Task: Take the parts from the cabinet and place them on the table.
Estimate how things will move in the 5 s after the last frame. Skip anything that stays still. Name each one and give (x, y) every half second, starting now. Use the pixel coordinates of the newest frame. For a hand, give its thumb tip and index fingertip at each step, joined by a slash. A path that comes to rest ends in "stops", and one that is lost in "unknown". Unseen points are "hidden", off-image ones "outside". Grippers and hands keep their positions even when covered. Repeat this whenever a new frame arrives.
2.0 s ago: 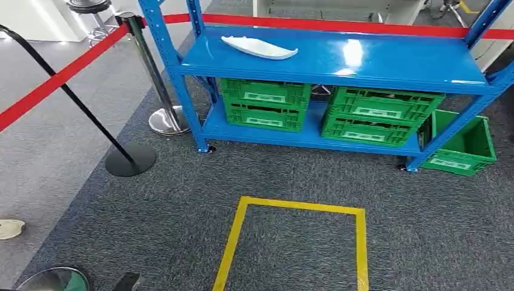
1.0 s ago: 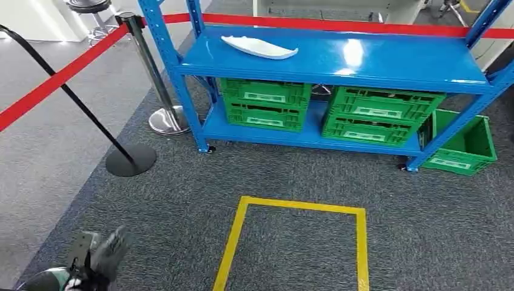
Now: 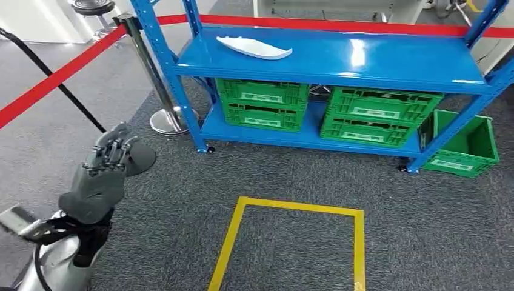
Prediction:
white curved plastic cover: (255, 48) (273, 48) (263, 47) (266, 47) (269, 46) (277, 48) (274, 48) (287, 49) (275, 48) (279, 49) (284, 50)
left robot hand: (63, 201)/(103, 140) (2, 264)/(67, 163) (0, 288)/(40, 187) (0, 289)/(37, 191) (0, 290)/(34, 195) (0, 290)/(34, 193) (0, 290)/(31, 197) (0, 290)/(35, 196) (0, 290)/(35, 200) (0, 290)/(30, 200) (0, 290)/(24, 201)

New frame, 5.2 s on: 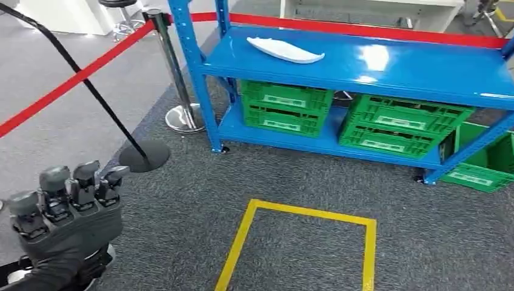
white curved plastic cover: (285, 51) (289, 55) (287, 63) (264, 69) (247, 76) (237, 83) (230, 90) (234, 99) (229, 110) (236, 122) (237, 134)
left robot hand: (0, 290)/(22, 201) (0, 290)/(28, 199) (0, 290)/(24, 202) (3, 290)/(25, 202) (6, 290)/(24, 204) (7, 290)/(23, 206) (8, 290)/(22, 209) (19, 290)/(5, 219) (23, 290)/(0, 230) (19, 290)/(5, 224) (15, 290)/(18, 213)

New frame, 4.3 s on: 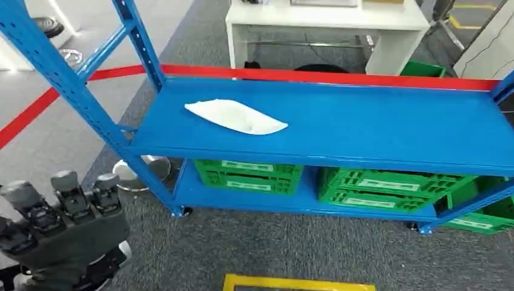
white curved plastic cover: (236, 117) (236, 129) (237, 142) (234, 151) (229, 157) (224, 163) (222, 166) (223, 168) (236, 168) (234, 168) (228, 167)
left robot hand: (20, 290)/(0, 228) (17, 290)/(13, 218) (13, 290)/(26, 207) (51, 276)/(69, 196) (117, 253)/(132, 186) (183, 230)/(196, 176) (211, 214)/(227, 168) (215, 203)/(236, 161) (217, 200)/(243, 160) (218, 200)/(243, 162) (217, 191)/(234, 168)

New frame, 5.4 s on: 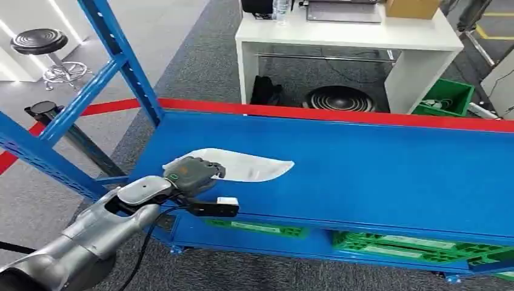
white curved plastic cover: (229, 166) (221, 164) (221, 220) (227, 270) (239, 267) (190, 207) (191, 187) (188, 186) (182, 185) (174, 189) (179, 196)
left robot hand: (215, 182)/(222, 175) (211, 179)/(218, 173) (201, 223)/(210, 222) (173, 271)/(184, 276) (169, 276)/(180, 282) (168, 246)/(169, 230) (181, 242)/(181, 217) (182, 243)/(182, 218) (176, 240)/(178, 216) (171, 244)/(172, 220) (172, 250)/(175, 227)

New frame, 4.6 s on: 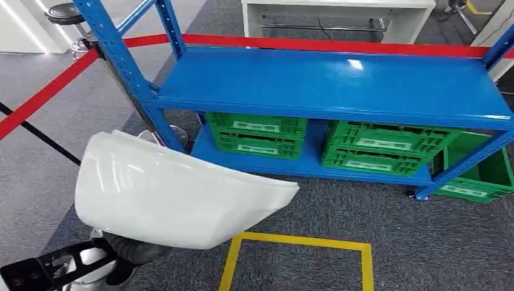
white curved plastic cover: (173, 190) (181, 198) (201, 219) (214, 232) (205, 223) (212, 228) (200, 215) (216, 224) (223, 234) (221, 251) (218, 267)
left robot hand: (170, 245)/(170, 221) (173, 251)/(177, 229) (178, 258)/(190, 239) (182, 261)/(198, 245) (178, 254)/(191, 236) (180, 256)/(200, 241) (178, 247)/(191, 227) (182, 253)/(202, 236) (185, 259)/(207, 246) (183, 263)/(202, 256) (179, 266)/(196, 263)

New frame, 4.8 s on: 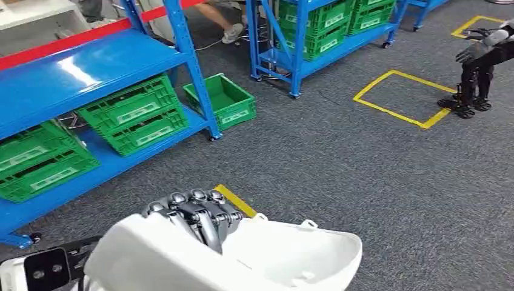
white curved plastic cover: (221, 265) (214, 270) (207, 275) (202, 278) (198, 279) (213, 277) (233, 275) (242, 263) (247, 281) (259, 285) (265, 286)
left robot hand: (181, 265)/(198, 261) (177, 266)/(193, 266) (174, 267)/(188, 270) (172, 268)/(185, 272) (171, 268)/(183, 273) (182, 267)/(196, 271) (195, 267)/(211, 268) (202, 267)/(222, 261) (205, 269)/(224, 269) (206, 270)/(224, 272) (211, 274)/(230, 280)

